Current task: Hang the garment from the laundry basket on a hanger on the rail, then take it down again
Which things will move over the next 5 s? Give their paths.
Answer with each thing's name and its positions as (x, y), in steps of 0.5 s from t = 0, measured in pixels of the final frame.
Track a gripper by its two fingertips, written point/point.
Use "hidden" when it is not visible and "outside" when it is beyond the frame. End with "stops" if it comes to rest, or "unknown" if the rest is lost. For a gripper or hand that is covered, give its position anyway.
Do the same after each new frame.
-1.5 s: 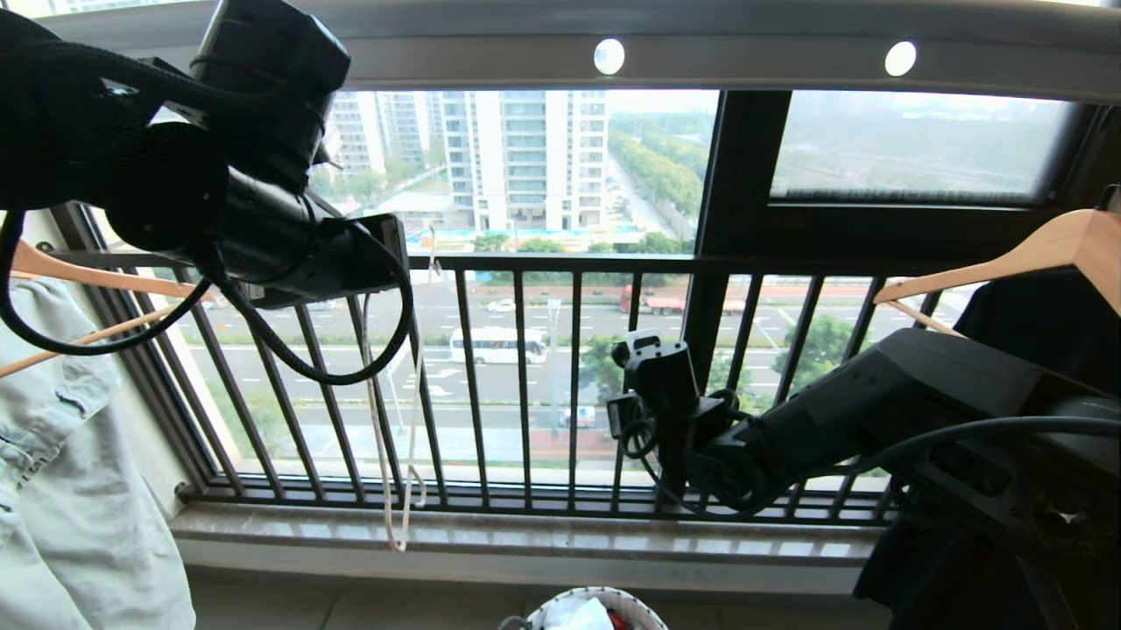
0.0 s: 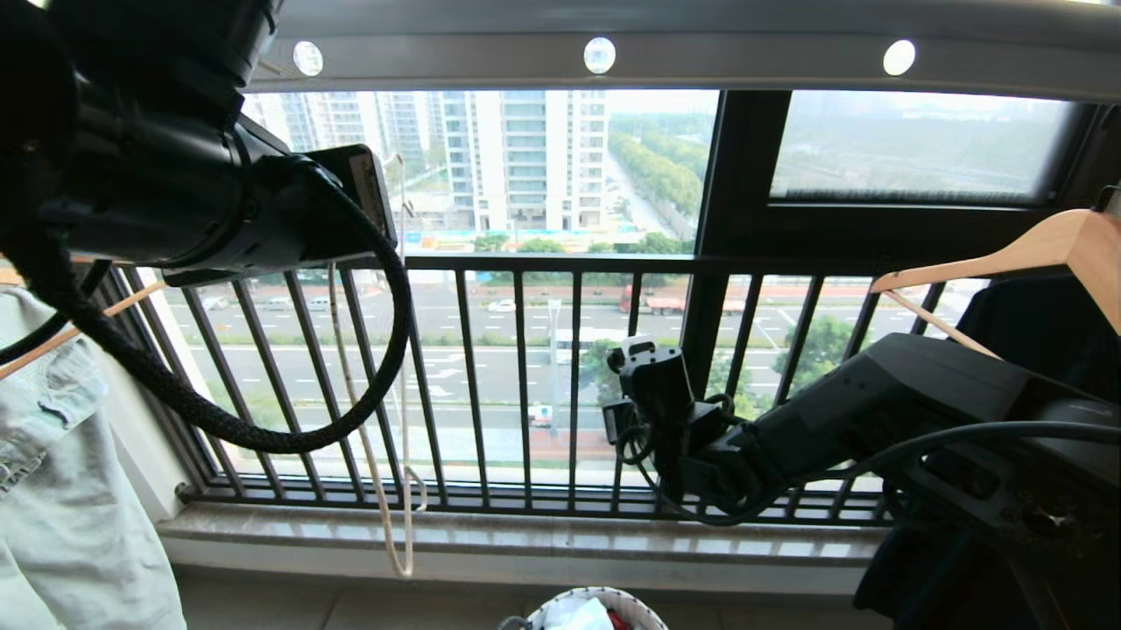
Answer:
thin beige wire hanger: (378, 343) (380, 329) (381, 315) (382, 306) (384, 300) (385, 294) (378, 294) (375, 285) (393, 281) (407, 278) (389, 277)
robot's left gripper: (347, 236)/(354, 235) (339, 229)/(345, 227) (334, 213)/(340, 211) (362, 207)/(368, 205) (371, 205)/(377, 204) (368, 221)/(373, 220) (383, 241)/(388, 240) (375, 250)/(397, 245) (351, 259)/(424, 242) (338, 258)/(431, 236) (322, 255)/(425, 230)

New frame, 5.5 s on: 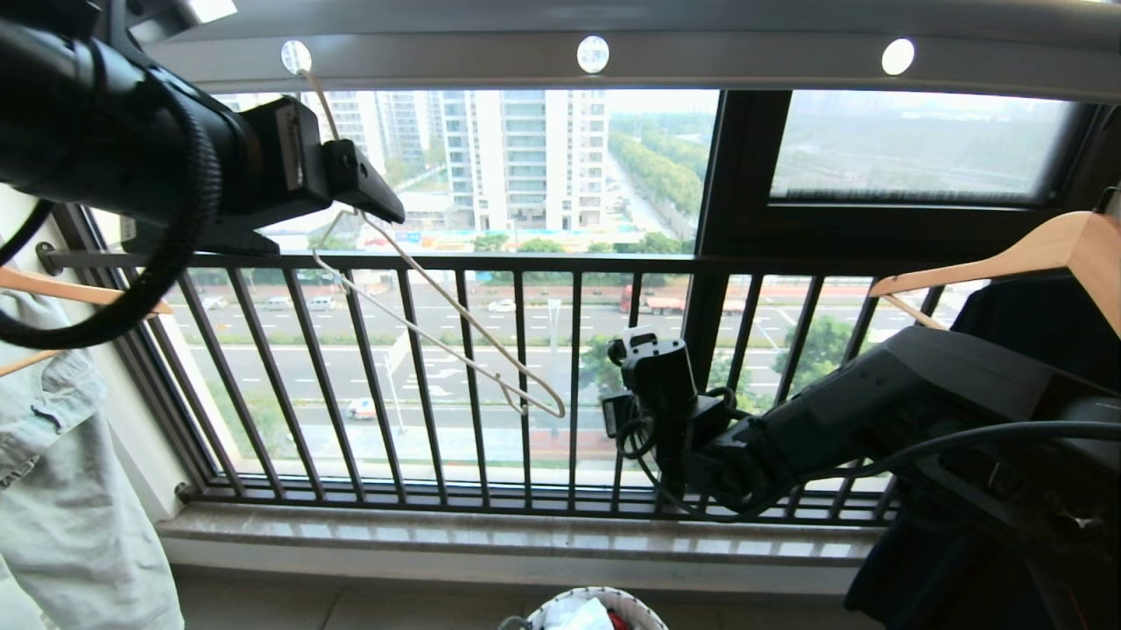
thin beige wire hanger: (410, 287) (317, 309) (389, 303) (325, 304) (314, 303) (308, 301) (297, 309) (320, 310) (365, 302) (359, 299) (354, 297)
robot's left gripper: (280, 244)/(402, 207) (155, 239)/(257, 196) outside outside outside outside outside outside stops
robot's right gripper: (631, 391)/(632, 391) (634, 380)/(635, 380) (649, 367)/(651, 366) (719, 368)/(721, 368) (956, 376)/(958, 375) outside outside outside stops

